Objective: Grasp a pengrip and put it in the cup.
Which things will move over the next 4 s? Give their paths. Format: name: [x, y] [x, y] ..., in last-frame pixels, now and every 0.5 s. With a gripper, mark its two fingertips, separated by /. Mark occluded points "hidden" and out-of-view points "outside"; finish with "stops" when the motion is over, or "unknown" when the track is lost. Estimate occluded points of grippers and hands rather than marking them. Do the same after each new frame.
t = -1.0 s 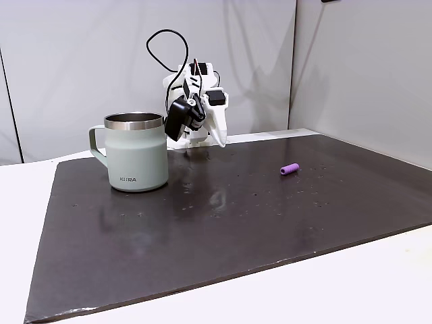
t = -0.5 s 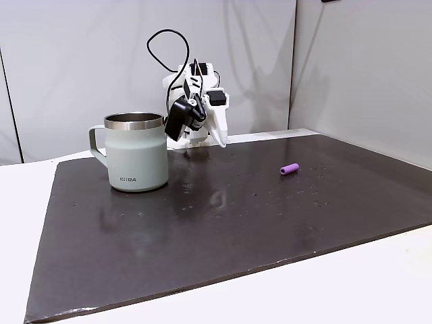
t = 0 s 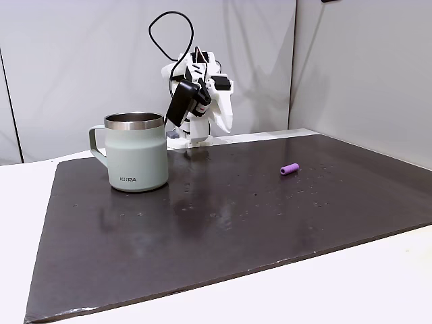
purple pen grip: [290, 169] [290, 169] [290, 169] [289, 169] [288, 168] [287, 167] [258, 130] [201, 108] [138, 90]
white robot gripper: [227, 132]/[229, 132] [239, 149]/[242, 149] [261, 161]/[267, 160] [279, 161]/[288, 160] [281, 164]/[288, 165] [283, 167]/[289, 169] [255, 128]/[260, 131] [200, 107]/[203, 109] [139, 89]/[139, 92]

